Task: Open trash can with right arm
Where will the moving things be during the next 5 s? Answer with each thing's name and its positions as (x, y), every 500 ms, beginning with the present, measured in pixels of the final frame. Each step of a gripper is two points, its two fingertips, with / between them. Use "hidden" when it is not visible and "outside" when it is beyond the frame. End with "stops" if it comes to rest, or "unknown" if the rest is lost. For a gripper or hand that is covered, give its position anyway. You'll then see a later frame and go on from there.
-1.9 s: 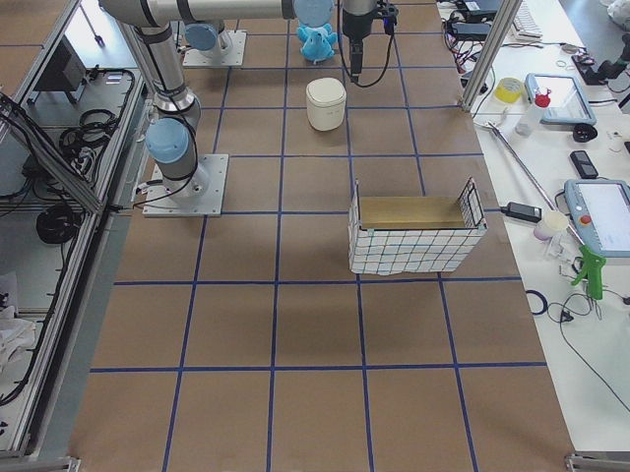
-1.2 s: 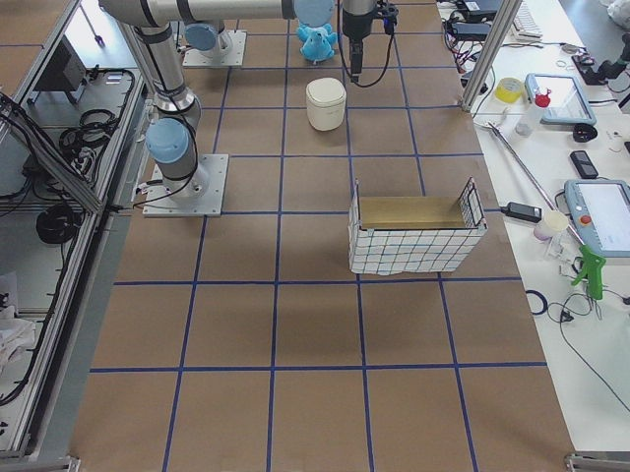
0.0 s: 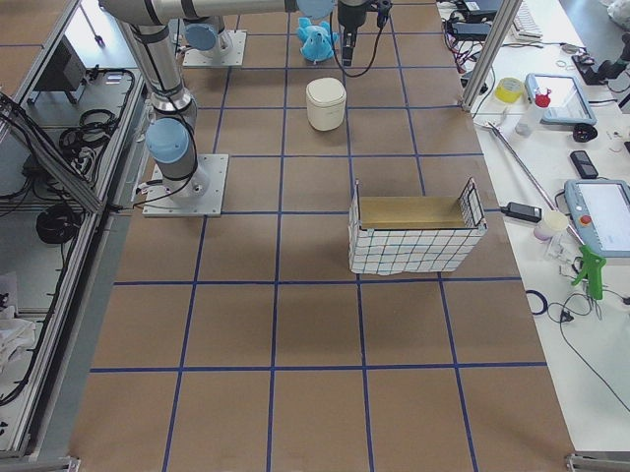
robot's right gripper: (350, 53)/(348, 67) (338, 56)/(338, 56) (332, 74)/(332, 74) (326, 81)/(326, 81) (325, 83)/(325, 83) (326, 87)/(326, 87) (323, 94)/(323, 94) (323, 94)/(323, 94) (331, 79)/(331, 79) (339, 65)/(339, 65) (348, 73)/(349, 79)

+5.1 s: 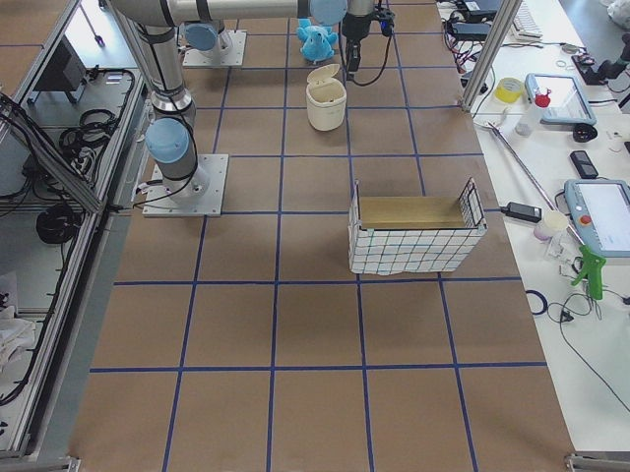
robot's right gripper: (350, 74)/(351, 83) (353, 76)/(358, 95) (346, 75)/(350, 95) (344, 71)/(346, 91) (349, 67)/(351, 87) (344, 62)/(347, 81) (338, 60)/(340, 79) (341, 59)/(343, 78) (351, 58)/(352, 77) stops

